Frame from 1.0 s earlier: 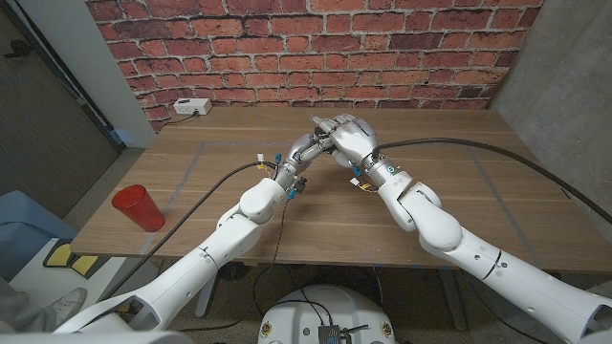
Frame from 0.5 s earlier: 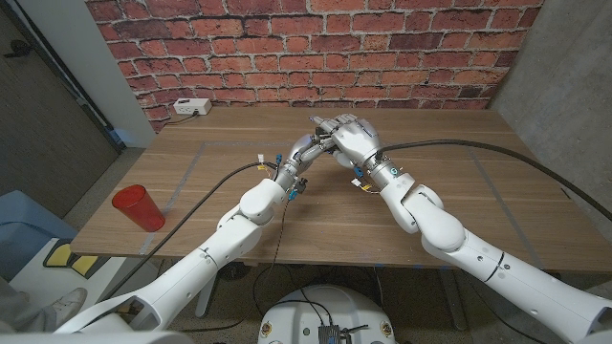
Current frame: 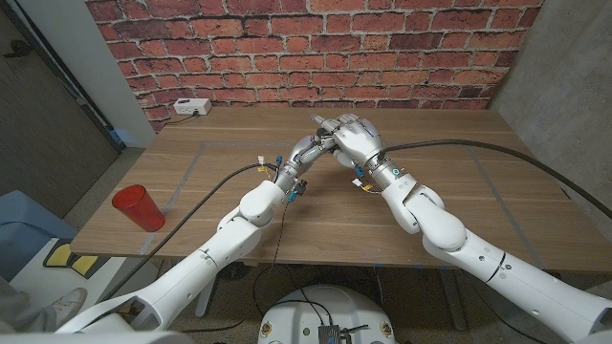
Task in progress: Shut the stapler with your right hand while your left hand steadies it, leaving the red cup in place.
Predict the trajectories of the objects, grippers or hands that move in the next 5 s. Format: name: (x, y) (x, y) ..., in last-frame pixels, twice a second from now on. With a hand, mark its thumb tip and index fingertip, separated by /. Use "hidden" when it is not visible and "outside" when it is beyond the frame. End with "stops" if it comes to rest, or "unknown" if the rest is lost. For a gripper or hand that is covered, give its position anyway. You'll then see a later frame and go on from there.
black stapler: (328, 140) (330, 138) (333, 137) (336, 135) (339, 133) (343, 131) (347, 129) (350, 127) (350, 125) (349, 124) (345, 123)
right robot hand: (333, 150)/(314, 118) (335, 149)/(316, 117) (338, 148)/(318, 116) (340, 146)/(321, 115) (344, 145)/(324, 113) (346, 143)/(327, 110) (348, 140)/(331, 105) (349, 138)/(335, 102) (346, 134)/(335, 101) (341, 131)/(333, 103) (336, 128)/(328, 108)

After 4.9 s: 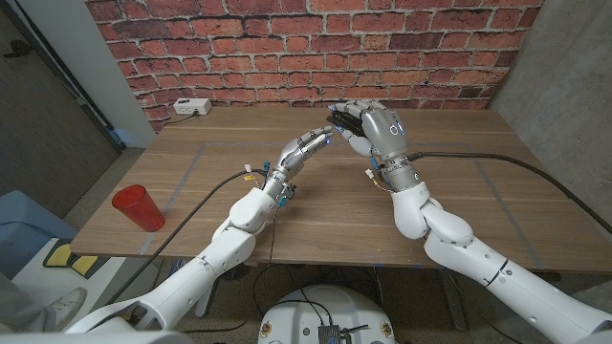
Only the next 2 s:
black stapler: (346, 123) (339, 124) (331, 127) (328, 129) (326, 131)
left robot hand: (323, 138)/(333, 128) (318, 138)/(328, 128) (313, 140)/(322, 129) (311, 141)/(320, 131) (309, 143)/(318, 132)
right robot hand: (338, 128)/(330, 107) (331, 130)/(322, 110) (323, 133)/(314, 113) (321, 134)/(311, 114) (318, 135)/(308, 115)

